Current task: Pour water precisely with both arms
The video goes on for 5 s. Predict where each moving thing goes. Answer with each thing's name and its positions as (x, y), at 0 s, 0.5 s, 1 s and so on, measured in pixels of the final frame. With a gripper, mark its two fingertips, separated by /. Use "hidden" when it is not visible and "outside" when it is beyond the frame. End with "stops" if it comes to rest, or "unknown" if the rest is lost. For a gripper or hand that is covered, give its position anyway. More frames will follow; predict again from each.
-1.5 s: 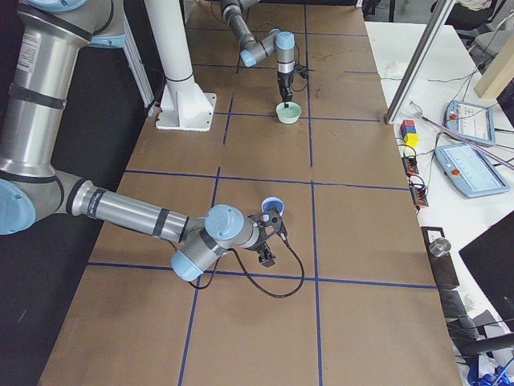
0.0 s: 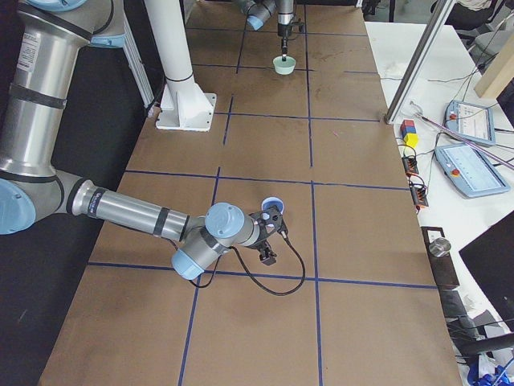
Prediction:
pale green bowl: (284, 65) (282, 52) (281, 44) stops
robot's left gripper: (285, 58)/(285, 58) (284, 41)/(284, 41) (282, 41)/(282, 41) (280, 41)/(280, 41) (281, 39)/(280, 42) (291, 19)/(289, 22) (290, 8)/(287, 12) outside outside outside outside
robot's right gripper: (264, 231)/(274, 256) (266, 226)/(274, 252) (268, 213)/(275, 239) (269, 210)/(275, 235) (268, 205)/(273, 230) (264, 209)/(269, 234) (260, 224)/(266, 249) (261, 226)/(267, 252) (261, 225)/(267, 251) (257, 218)/(261, 244) (260, 207)/(264, 233)

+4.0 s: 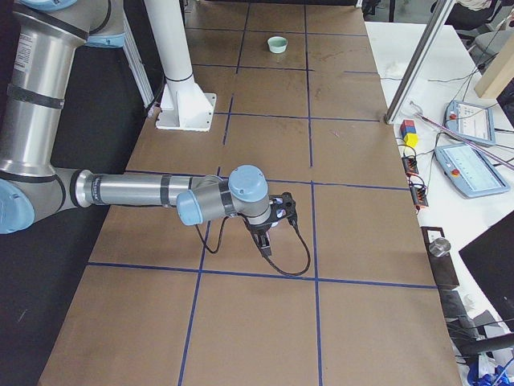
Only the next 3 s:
robot's right gripper: (261, 225)/(267, 251) (257, 217)/(261, 243) (260, 207)/(264, 233) (253, 222)/(259, 248) (247, 233)/(253, 259) (247, 235)/(252, 263) (248, 236)/(253, 263)

